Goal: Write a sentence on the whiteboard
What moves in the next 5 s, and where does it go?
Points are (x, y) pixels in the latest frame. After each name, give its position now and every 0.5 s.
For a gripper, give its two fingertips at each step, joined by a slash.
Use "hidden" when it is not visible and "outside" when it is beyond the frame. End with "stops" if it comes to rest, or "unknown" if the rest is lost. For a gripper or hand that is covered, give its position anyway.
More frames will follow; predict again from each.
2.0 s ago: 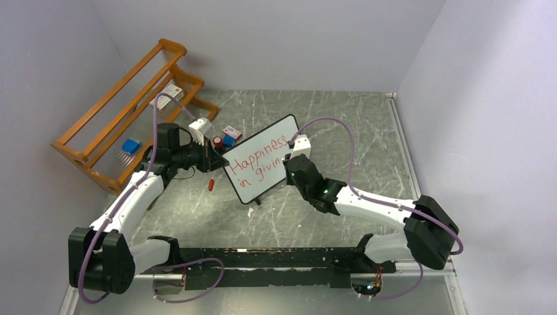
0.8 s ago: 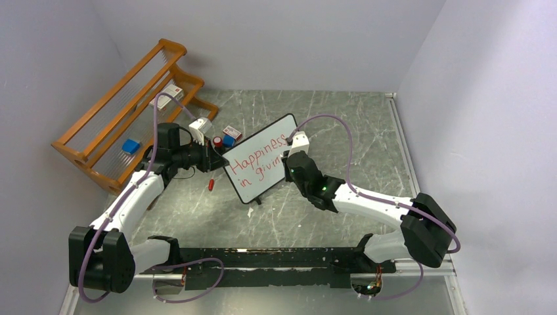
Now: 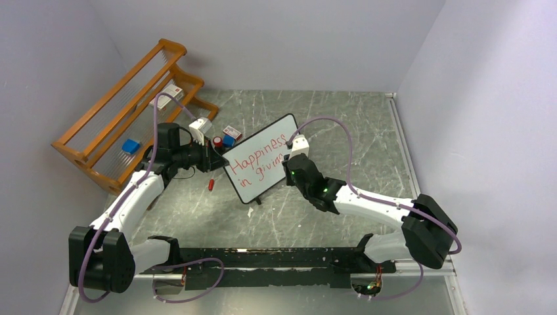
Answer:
white marker pen: (290, 164) (291, 163) (291, 161) (290, 160) (291, 163) (292, 165) (292, 167) (294, 166) (297, 164) (297, 164) (302, 163)
robot's right gripper: (286, 167)/(287, 166) (287, 166)/(289, 165) (287, 163)/(289, 163) (287, 162)/(289, 162) (288, 167)/(290, 166) (289, 170)/(291, 170) (287, 172)/(289, 172) (290, 166)/(292, 166) (293, 164)/(295, 164) (292, 165)/(294, 164) (297, 162)/(299, 162)

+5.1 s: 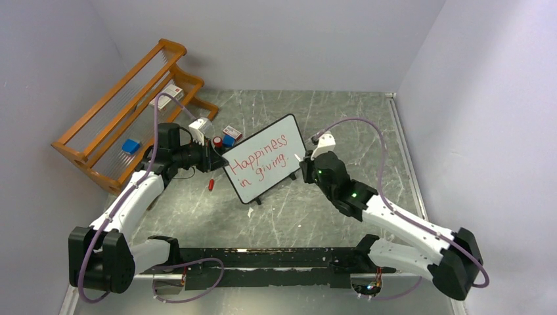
white marker pen: (305, 163) (318, 164) (328, 163) (329, 163) (329, 163) (329, 163) (324, 164) (303, 163) (280, 166) (262, 169) (251, 167)
red marker cap: (211, 184) (211, 184) (211, 184) (211, 184) (211, 184) (211, 185) (209, 189) (205, 166) (208, 151) (218, 147) (225, 146)
robot's left gripper: (227, 162)/(227, 162) (214, 146)/(223, 149) (182, 151)/(204, 150) (187, 175)/(205, 172) (204, 184)/(214, 183) (211, 181)/(215, 181) (209, 185)/(211, 185) (201, 157)/(203, 157) (206, 145)/(207, 144) (214, 138)/(215, 137) (221, 140)/(221, 139)
robot's right gripper: (302, 162)/(304, 162) (317, 162)/(319, 161) (328, 161)/(330, 161) (328, 161)/(330, 161) (328, 161)/(330, 161) (327, 161)/(329, 161) (323, 163)/(325, 162) (302, 162)/(304, 161) (276, 170)/(278, 169) (256, 171)/(258, 169) (251, 168)/(253, 166)

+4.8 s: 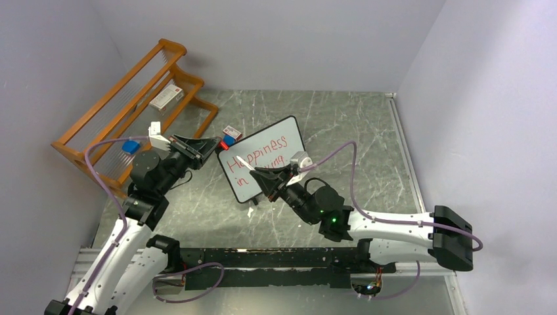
white marker pen: (252, 169) (249, 165) (248, 164) (246, 163) (248, 159) (251, 155) (260, 153) (262, 158) (260, 163) (261, 161) (269, 162)
red marker cap: (223, 145) (229, 148) (230, 149) (232, 149) (235, 145) (239, 138) (250, 136) (249, 143) (248, 149) (249, 148) (258, 148)
robot's left gripper: (218, 139)/(219, 138) (224, 142)/(224, 141) (225, 142)/(225, 141) (227, 143)/(227, 142) (231, 142)/(231, 141) (234, 142)/(234, 141) (243, 161)/(244, 161) (242, 152)/(251, 148) (247, 147)/(250, 144) (251, 147)/(251, 146) (240, 153)/(244, 150)
robot's right gripper: (252, 169)/(253, 168) (251, 167)/(253, 165) (250, 167)/(252, 166) (248, 166)/(249, 164) (246, 160)/(247, 158) (246, 157)/(248, 156) (261, 152)/(262, 151) (261, 158)/(263, 157) (258, 163)/(260, 161) (259, 162)/(260, 161) (266, 155)/(268, 154)

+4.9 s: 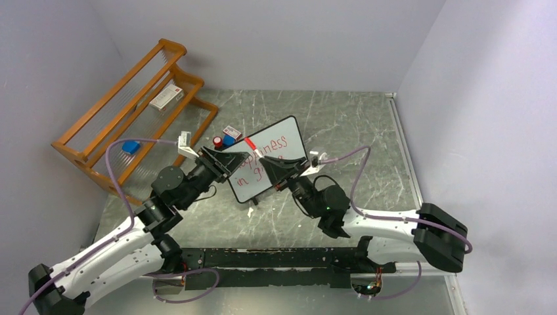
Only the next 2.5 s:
white marker pen: (263, 157) (288, 176) (313, 194) (322, 203) stops
red marker cap: (250, 144) (283, 162) (315, 180) (327, 188) stops
robot's left gripper: (244, 154)/(247, 151) (191, 156)/(213, 154) (172, 170)/(198, 171) (169, 173)/(195, 173) (156, 171)/(181, 172) (151, 173)/(177, 172)
robot's right gripper: (261, 157)/(263, 156) (307, 157)/(309, 157) (328, 190)/(330, 191) (326, 195)/(338, 202) (337, 166)/(360, 177) (359, 163)/(385, 172)

